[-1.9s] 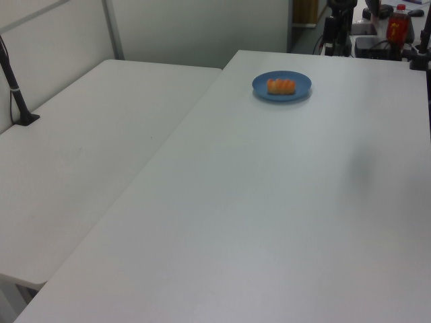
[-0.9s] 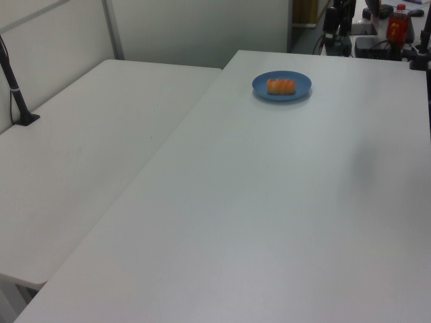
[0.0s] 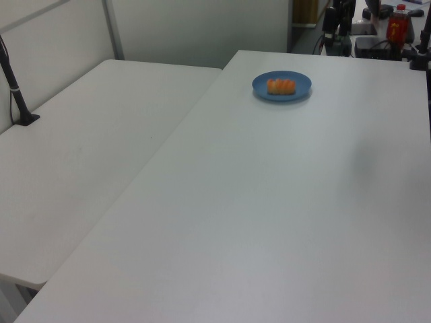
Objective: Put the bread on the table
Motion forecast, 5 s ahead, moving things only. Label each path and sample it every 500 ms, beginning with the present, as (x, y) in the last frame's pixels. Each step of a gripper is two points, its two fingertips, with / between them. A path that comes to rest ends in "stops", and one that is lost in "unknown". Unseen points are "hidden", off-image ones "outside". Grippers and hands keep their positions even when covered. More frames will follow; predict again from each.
golden bread roll: (281, 87) (281, 87) (281, 87) (281, 87) (281, 87) (281, 87) (281, 87) (280, 87) (278, 84) (277, 68) (274, 52)
gripper: (341, 36)/(328, 46) (332, 42)/(320, 51) (316, 40)/(305, 51) (310, 49)/(298, 60) (296, 71)/(285, 84) (288, 77)/(279, 90) (286, 78)/(278, 92) (283, 84)/(277, 94) (280, 86)/(278, 89) (276, 64)/(275, 66) (271, 52)/(270, 54)

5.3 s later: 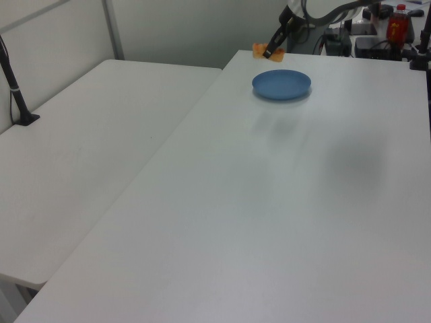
golden bread roll: (268, 52) (281, 80) (307, 135) (333, 207) (338, 256) (327, 270) (323, 271) (325, 264) (325, 267) (325, 270) (324, 270)
gripper: (267, 57)/(266, 59) (280, 79)/(279, 81) (305, 137)/(303, 139) (341, 214)/(340, 218) (337, 262)/(336, 266) (320, 269)/(318, 273) (322, 274)/(319, 283) (328, 260)/(315, 289) (328, 260)/(315, 289) (328, 261)/(317, 291) (313, 238)/(300, 265)

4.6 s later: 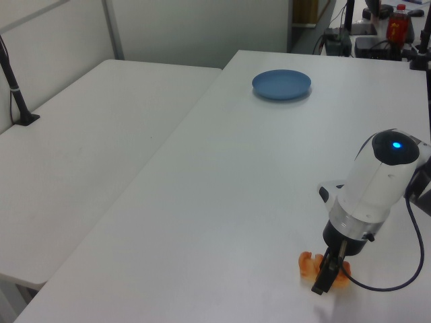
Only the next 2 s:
gripper: (328, 261)/(317, 291) (312, 227)/(297, 253) (315, 172)/(301, 197) (304, 100)/(292, 118) (314, 60)/(303, 74)

